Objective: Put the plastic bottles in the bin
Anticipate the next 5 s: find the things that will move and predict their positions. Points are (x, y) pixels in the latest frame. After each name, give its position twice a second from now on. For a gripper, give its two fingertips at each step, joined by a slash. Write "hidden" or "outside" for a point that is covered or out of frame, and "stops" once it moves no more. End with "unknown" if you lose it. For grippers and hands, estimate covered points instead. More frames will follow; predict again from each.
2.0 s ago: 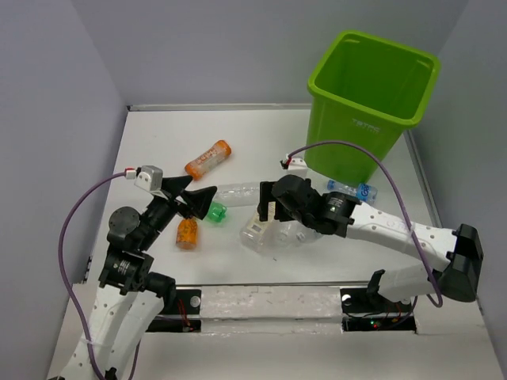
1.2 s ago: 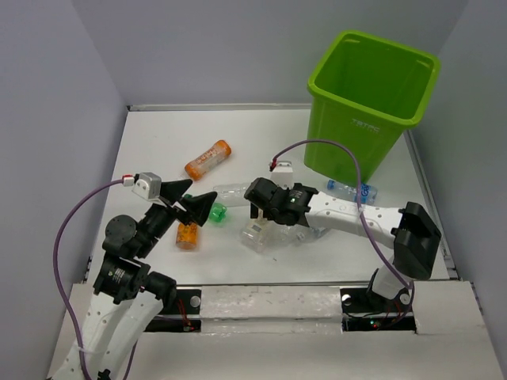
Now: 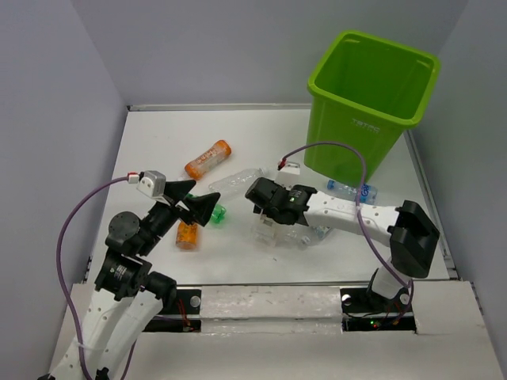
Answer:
large clear bottle with cream label: (268, 215) (270, 166) (358, 52) (366, 78) hidden hidden hidden hidden hidden hidden hidden
clear unlabelled bottle: (239, 181) (240, 187) (243, 193) (247, 197) (247, 192) (247, 193) (248, 193) (251, 188) (266, 137) (302, 65) (336, 58)
robot's left gripper: (197, 180)/(220, 192) (196, 179)/(220, 188) (194, 177)/(218, 182) (205, 180)/(227, 184) (231, 184)/(256, 186) (233, 192)/(252, 176) (234, 193)/(252, 176) (237, 190)/(250, 178) (250, 145)/(266, 134) (293, 37)/(315, 27) (326, 53)/(355, 49)
robot's right gripper: (262, 204)/(285, 208) (261, 164)/(286, 163) (359, 24)/(390, 31) (366, 40)/(403, 44) (317, 117)/(343, 108) (300, 180)/(319, 170) (304, 189)/(322, 178) (303, 194)/(321, 183) (314, 192)/(333, 185) (314, 214)/(331, 211) (310, 215)/(327, 210)

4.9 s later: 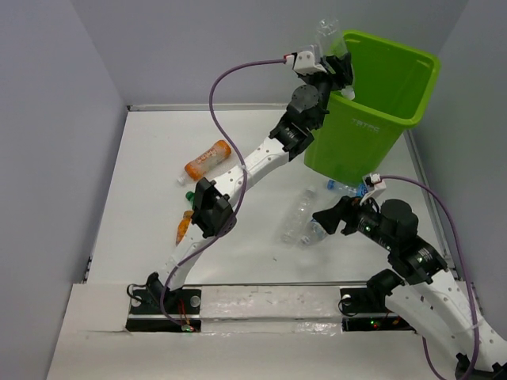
clear bottle with blue-green label: (326, 220) (326, 220) (326, 220) (326, 220) (329, 221) (334, 221) (342, 168) (350, 58) hidden hidden hidden
clear unlabelled bottle: (299, 216) (299, 216) (299, 216) (299, 216) (299, 216) (299, 216) (295, 215) (287, 213) (282, 197) (293, 158) (335, 96)
robot's left gripper: (325, 55)/(347, 51) (332, 43)/(363, 43) (259, 103)/(289, 104) (259, 201)/(285, 208) (274, 208)/(298, 216) (287, 208)/(310, 216) (287, 212)/(307, 219) (278, 215)/(295, 221) (274, 202)/(292, 208) (282, 160)/(301, 166) (328, 69)/(353, 75)
robot's right gripper: (311, 215)/(328, 210) (309, 211)/(328, 209) (322, 206)/(346, 213) (323, 208)/(349, 217) (323, 209)/(348, 219) (331, 210)/(346, 217) (332, 165)/(347, 170) (352, 36)/(376, 38) (371, 49)/(406, 52) (366, 128)/(383, 127) (330, 202)/(341, 201)

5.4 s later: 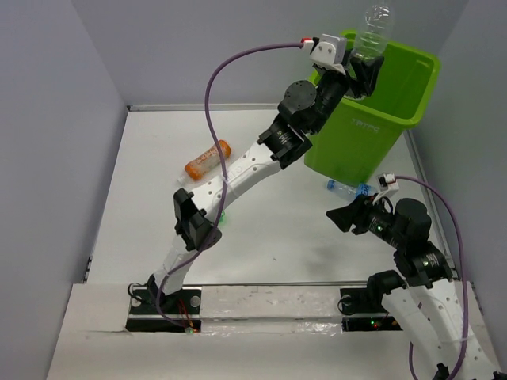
small bottle with blue cap and label: (353, 192) (353, 192) (353, 192) (353, 192) (353, 192) hidden (344, 195) (340, 198) (322, 152) (301, 88) (352, 87)
robot's left gripper: (354, 48)/(379, 54) (338, 53)/(366, 59) (338, 45)/(368, 54) (242, 102)/(270, 106) (201, 175)/(230, 179) (197, 177)/(225, 183) (195, 177)/(223, 183) (194, 176)/(223, 182) (193, 176)/(221, 181) (184, 174)/(214, 174) (191, 150)/(221, 150)
robot's right gripper: (325, 212)/(335, 211) (322, 217)/(331, 215) (323, 209)/(334, 208) (288, 216)/(307, 212) (307, 195)/(333, 185) (333, 201)/(352, 184) (340, 191)/(357, 176) (340, 191)/(349, 184) (295, 194)/(304, 186) (294, 81)/(312, 74) (364, 49)/(397, 49)

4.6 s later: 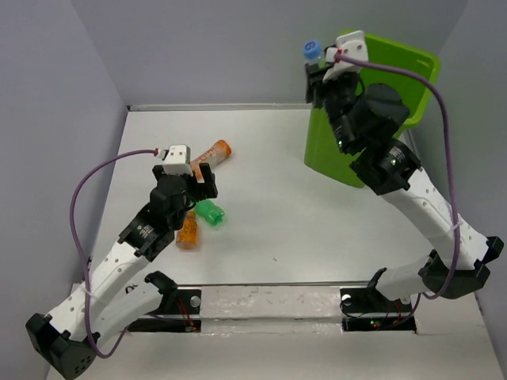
small bottle with blue cap and label: (318, 69) (356, 89) hidden hidden hidden hidden hidden hidden hidden hidden hidden
tall orange bottle with white cap: (207, 161) (208, 162) (209, 163) (209, 163) (210, 164) (223, 110) (272, 65) (334, 47) hidden hidden hidden
robot's left gripper: (183, 175)/(212, 174) (193, 147)/(223, 148) (203, 146)/(227, 153) (207, 146)/(229, 155) (210, 152)/(226, 158) (216, 116)/(235, 120) (283, 32)/(304, 44) (331, 15)/(348, 20) (336, 27)/(357, 33) (284, 29)/(316, 37) (162, 155)/(193, 146)
robot's right gripper: (310, 62)/(329, 56) (363, 51)/(400, 50) (324, 86)/(354, 76) (245, 195)/(263, 175) (244, 193)/(263, 175) (258, 212)/(278, 196) (272, 233)/(291, 219) (268, 239)/(287, 225) (266, 242)/(285, 228) (250, 226)/(271, 214) (209, 210)/(228, 194)

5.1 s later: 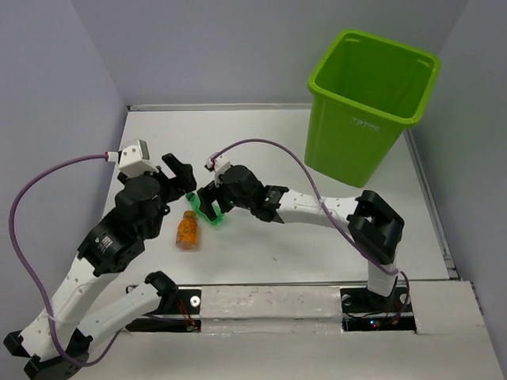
green bottle: (206, 208) (206, 208) (216, 201) (226, 194) (235, 182) (263, 149) (360, 81) (350, 85) hidden hidden hidden
small orange bottle: (187, 231) (187, 231) (187, 231) (187, 231) (188, 230) (196, 225) (205, 211) (247, 173) (292, 175) (296, 175) (299, 144)
robot's left gripper: (162, 176)/(190, 166) (163, 212)/(190, 200) (177, 233)/(205, 222) (179, 231)/(206, 223) (179, 231)/(205, 224) (190, 236)/(213, 231) (199, 224)/(220, 219) (246, 185)/(266, 187) (286, 185)/(301, 198) (291, 183)/(305, 198) (263, 178)/(285, 193)
robot's right gripper: (200, 207)/(219, 191) (203, 216)/(219, 201) (217, 212)/(229, 203) (230, 202)/(244, 194) (236, 193)/(249, 184) (263, 164)/(280, 155) (389, 60)/(413, 61) (357, 87)/(387, 87) (293, 164)/(304, 152) (285, 171)/(290, 166) (290, 131)/(301, 126)

